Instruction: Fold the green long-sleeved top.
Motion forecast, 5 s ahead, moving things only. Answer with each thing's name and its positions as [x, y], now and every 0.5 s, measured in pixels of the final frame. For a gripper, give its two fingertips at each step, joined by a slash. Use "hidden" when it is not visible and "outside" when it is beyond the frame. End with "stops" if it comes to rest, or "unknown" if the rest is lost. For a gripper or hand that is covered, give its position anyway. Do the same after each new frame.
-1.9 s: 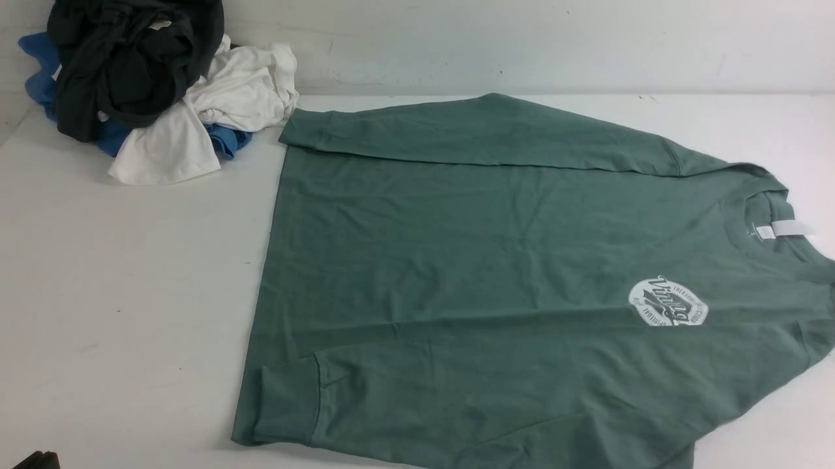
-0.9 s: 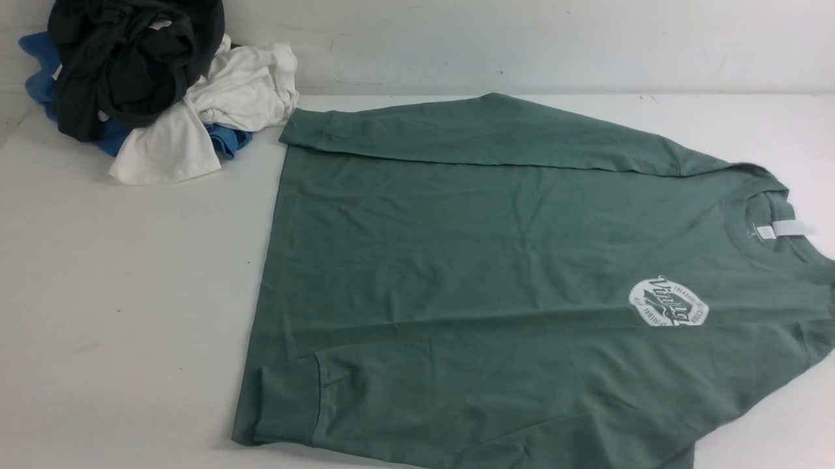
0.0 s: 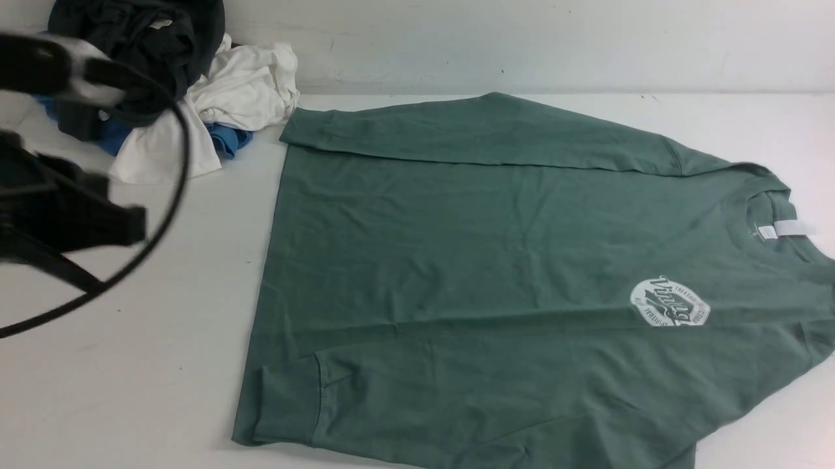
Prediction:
green long-sleeved top: [517, 281] [517, 281] [515, 281] [500, 294] [491, 302] [491, 302] [491, 302] [491, 302] [491, 302] [481, 289] [475, 281]
robot's left gripper: [99, 180]/[99, 180] [250, 387]/[267, 393] [276, 392]/[286, 394] [249, 371]/[253, 372] [223, 399]/[258, 411] [237, 417]/[248, 421] [229, 377]/[233, 379] [221, 403]/[247, 411] [245, 375]/[247, 375] [239, 146]/[240, 147] [260, 171]/[288, 179]
robot's right gripper: outside [703, 370]/[703, 370] [678, 361]/[678, 361] [677, 361]/[677, 361] [677, 362]/[677, 362] [677, 362]/[677, 362] [677, 360]/[677, 360] [677, 363]/[677, 363] [677, 363]/[677, 363] [677, 356]/[677, 356] [658, 357]/[658, 357]

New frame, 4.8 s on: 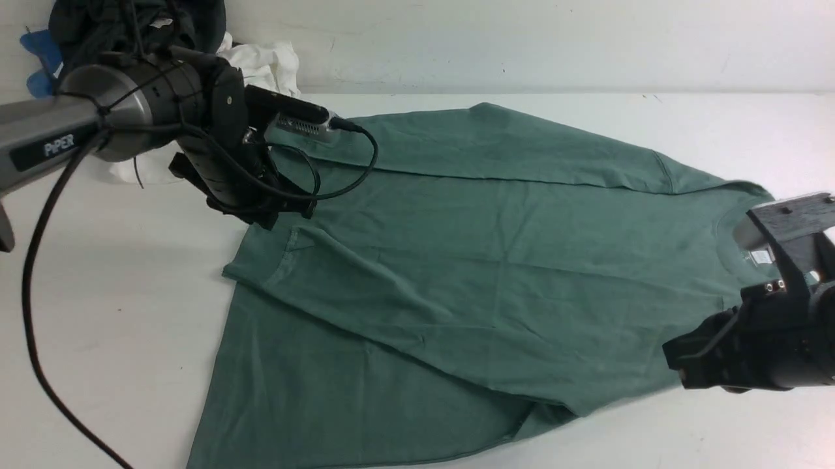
robot's left gripper: [261, 215]/[274, 219] [282, 168]/[301, 172] [267, 143]/[295, 147] [271, 146]/[300, 139] [290, 127]/[292, 126] [277, 82]/[279, 82] [233, 240]/[235, 241] [227, 263]/[240, 267] [220, 256]/[252, 265] [242, 407]/[263, 448] [234, 452]/outside
robot's right gripper: [675, 354]/[675, 354] [598, 363]/[598, 363] [621, 418]/[621, 418] [657, 382]/[657, 382] [662, 390]/[663, 390] [665, 387]/[665, 387] [658, 361]/[658, 361] [653, 352]/[654, 352] [645, 322]/[646, 322] [660, 303]/[660, 302] [642, 313]/[642, 313]

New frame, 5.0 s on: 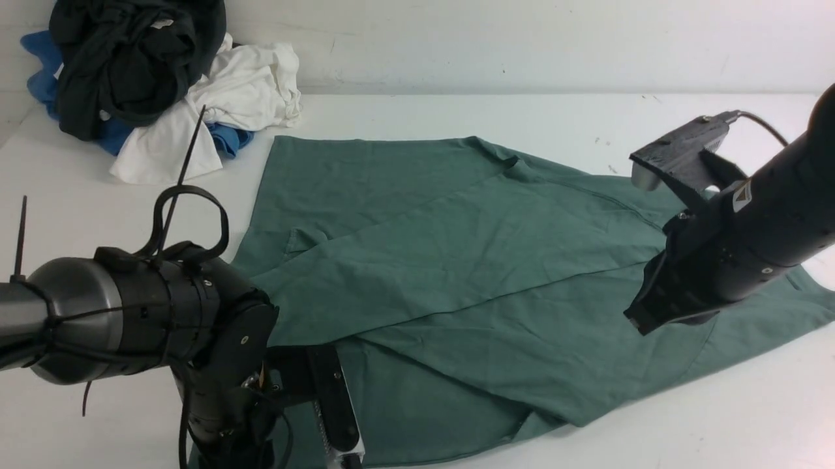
green long-sleeved top: [472, 294] [472, 288] [453, 287] [444, 262] [448, 228] [465, 245] [456, 244] [421, 238] [425, 238] [424, 245] [423, 250]
robot's left gripper: [234, 452]/outside [179, 388]/[180, 389] [154, 355]/[156, 356] [141, 297]/[143, 298] [220, 114]/[221, 115] [225, 130]/[263, 141] [336, 265]/[337, 265] [345, 295]/[345, 295] [377, 239]/[377, 239] [424, 218]/[424, 218] [359, 144]/[359, 144]
robot's right gripper: [642, 313]/[642, 313] [670, 316]/[671, 314] [693, 439]/[706, 395] [740, 330]/[742, 328] [700, 189]/[702, 186] [665, 173]/[700, 150] [487, 249]/[487, 249] [493, 149]/[493, 149] [549, 179]/[552, 178] [500, 237]/[501, 237] [535, 248]/[536, 248]

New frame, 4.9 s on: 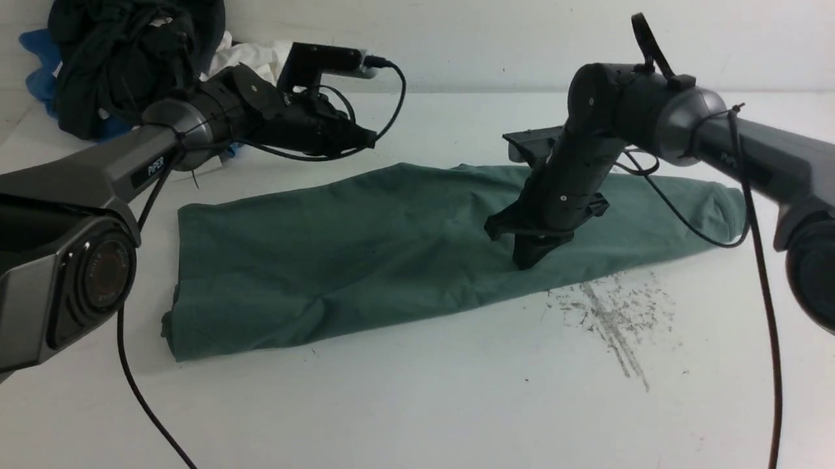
green long-sleeved top: [423, 250] [423, 251] [423, 253] [436, 249] [450, 244] [480, 238] [520, 230] [497, 242] [491, 245] stops
robot's left gripper: [363, 138]/[363, 138] [303, 169]/[303, 169] [234, 333]/[234, 333] [184, 208]/[184, 208] [91, 173]/[91, 173] [72, 340]/[72, 340] [112, 324]/[112, 324] [117, 326]/[117, 327] [129, 317]/[129, 317] stops
robot's right gripper: [518, 262]/[518, 262] [677, 178]/[678, 178] [713, 218]/[723, 220] [698, 188]/[745, 197] [678, 238]/[695, 241] outside [453, 175]/[458, 175] [366, 188]/[396, 186] [371, 273]/[374, 273] [425, 275]/[425, 275] [392, 276]/[392, 276]

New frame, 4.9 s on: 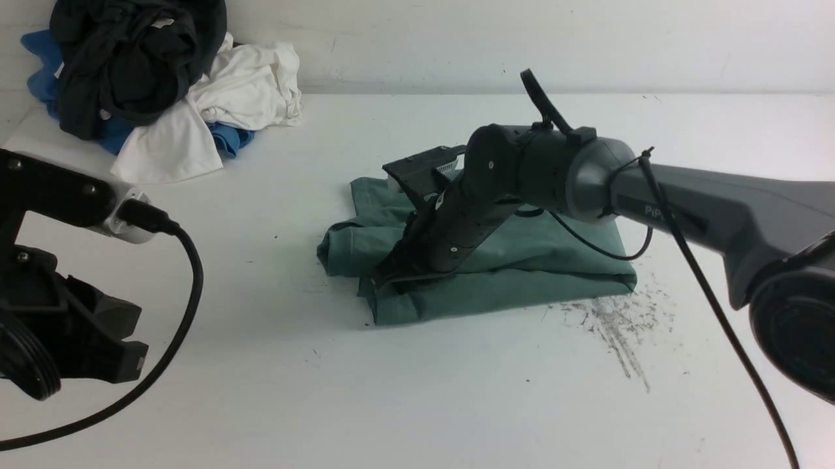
robot's left gripper: [129, 319]/[129, 319] [98, 292]/[98, 292] outside outside outside outside outside outside outside outside outside
robot's right gripper: [397, 284]/[397, 284] [425, 205]/[425, 205] [664, 21]/[664, 21] [740, 252]/[740, 252] outside outside outside stops

